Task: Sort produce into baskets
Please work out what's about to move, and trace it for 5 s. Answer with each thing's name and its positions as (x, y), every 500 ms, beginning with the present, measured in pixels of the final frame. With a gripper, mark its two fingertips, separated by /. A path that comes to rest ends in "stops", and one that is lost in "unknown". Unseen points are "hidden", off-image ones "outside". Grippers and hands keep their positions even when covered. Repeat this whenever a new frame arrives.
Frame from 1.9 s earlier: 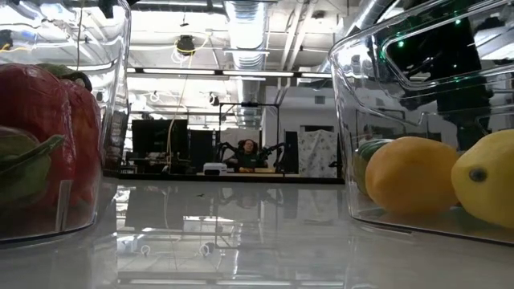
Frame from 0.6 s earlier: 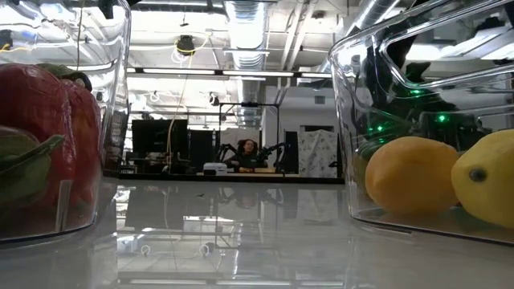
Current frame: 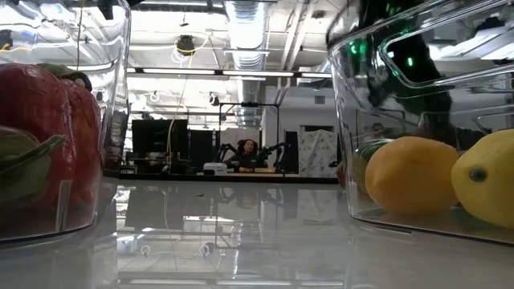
red apple: hidden hidden (316, 49) (377, 41) (439, 33) (475, 28) hidden hidden hidden hidden hidden
dark reddish-brown fruit: (356, 172) (356, 172) (356, 172) (356, 172) (356, 172) (356, 172) (356, 172) (356, 172) (356, 172) (355, 172) (328, 126)
robot's right gripper: (445, 142)/(440, 130) (348, 71)/(352, 90) (256, 31)/(260, 78) outside/(203, 51) outside/(422, 44) outside/(491, 47) (384, 71)/(390, 77) (339, 119)/(351, 118) (356, 164)/(367, 159) (355, 175)/(366, 170) (332, 145)/(344, 145)

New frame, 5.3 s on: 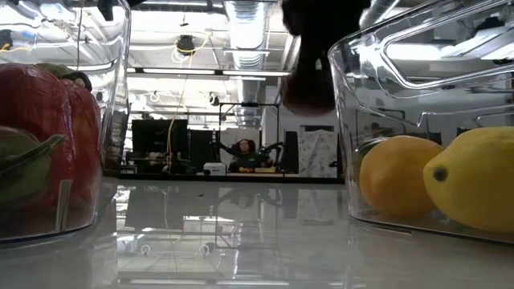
dark reddish-brown fruit: (309, 91) (406, 19) (458, 34) (458, 93) (458, 153) (464, 152) (468, 152) (468, 152) (469, 152) (470, 152) (474, 152)
robot's right gripper: (300, 79)/(317, 99) outside/(393, 37) outside/(445, 50) (385, 62)/(390, 80) (363, 139)/(366, 140) (388, 172)/(382, 166) (378, 165)/(374, 157) (357, 120)/(355, 117) (386, 143)/(378, 130) (383, 143)/(383, 140) (408, 171)/(402, 161)

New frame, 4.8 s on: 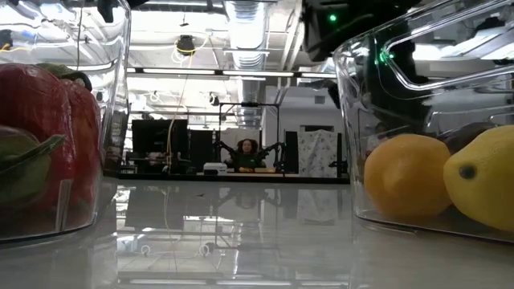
green bell pepper: hidden (387, 158) (313, 112) (251, 52) (243, 31) (124, 5) (83, 62) (66, 86) stops
robot's left gripper: outside outside outside outside outside outside outside outside outside (120, 5)/outside (129, 35)/(125, 20)
robot's right gripper: (407, 169)/(402, 159) (381, 157)/(379, 151) (306, 93)/(311, 106) (250, 10)/(254, 59) outside/(246, 39) outside/(145, 0) outside/(109, 17) outside/(191, 30) (278, 11)/(286, 36) (347, 22)/(349, 44) (398, 5)/(395, 30)

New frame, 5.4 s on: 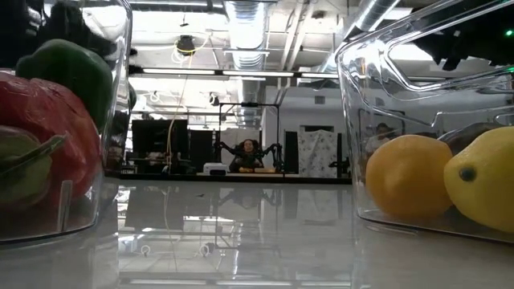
robot's left gripper: (140, 65)/(136, 51) (142, 85)/(142, 76) (142, 75)/(143, 69) (142, 85)/(142, 82) stops
robot's right gripper: (410, 13)/(407, 37) (408, 17)/(406, 40) (394, 79)/(393, 90) stops

